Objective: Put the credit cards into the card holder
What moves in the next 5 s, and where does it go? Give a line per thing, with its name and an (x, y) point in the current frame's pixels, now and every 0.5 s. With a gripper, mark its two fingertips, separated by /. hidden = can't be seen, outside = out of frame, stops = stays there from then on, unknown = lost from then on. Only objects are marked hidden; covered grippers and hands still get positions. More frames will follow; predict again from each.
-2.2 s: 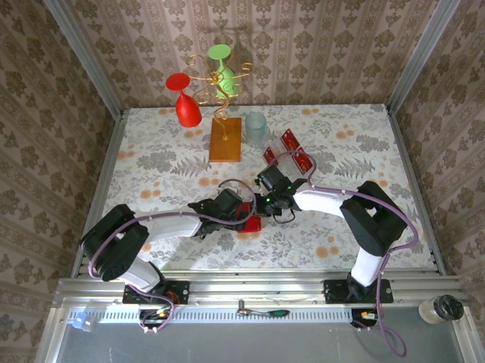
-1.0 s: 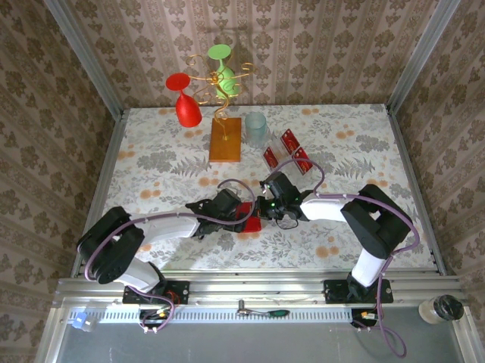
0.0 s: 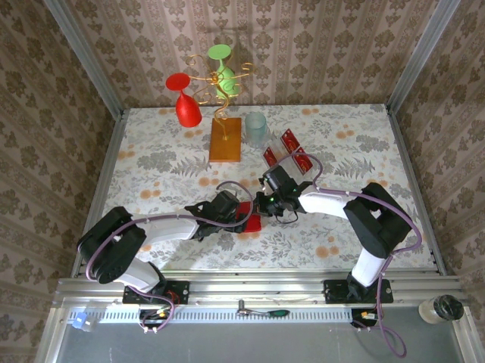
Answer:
robot's left gripper: (217, 213)/(241, 219) (217, 213)/(242, 219) (217, 213)/(242, 219) (217, 213)/(242, 219) (212, 211)/(237, 215) (206, 205)/(231, 207) (192, 196)/(218, 195) (188, 199)/(214, 199) (211, 205)/(235, 211) (216, 207)/(240, 217) (217, 206)/(241, 217)
robot's right gripper: (252, 210)/(253, 211) (253, 211)/(253, 211) (253, 212)/(253, 212) (253, 213)/(254, 213) (253, 215)/(253, 215) (247, 214)/(253, 215) (245, 189)/(261, 192) (261, 186)/(282, 191) (264, 205)/(275, 208) (259, 212)/(267, 213) (258, 211)/(265, 212)

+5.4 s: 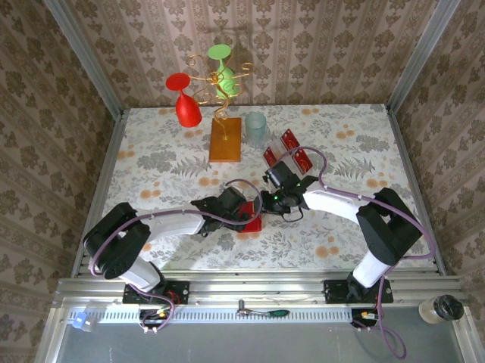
robot's right gripper: (256, 209)/(264, 210) (260, 210)/(260, 210) (255, 210)/(256, 210) (253, 212)/(253, 212) (251, 214)/(252, 214) (252, 212)/(252, 212) (254, 211)/(254, 211) (253, 212)/(254, 212) stops

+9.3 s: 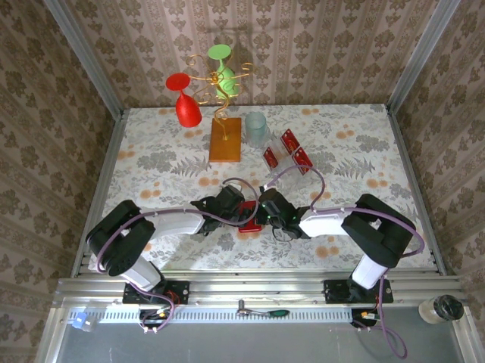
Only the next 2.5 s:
robot's left gripper: (219, 205)/(244, 213) (218, 208)/(243, 213) (208, 208)/(233, 211) (178, 173)/(204, 171) (145, 172)/(172, 170) (145, 176)/(171, 175)
robot's right gripper: (255, 214)/(255, 214) (255, 215)/(255, 215) (244, 220)/(269, 216) (291, 169)/(317, 174) (338, 173)/(365, 178) (327, 172)/(352, 174)

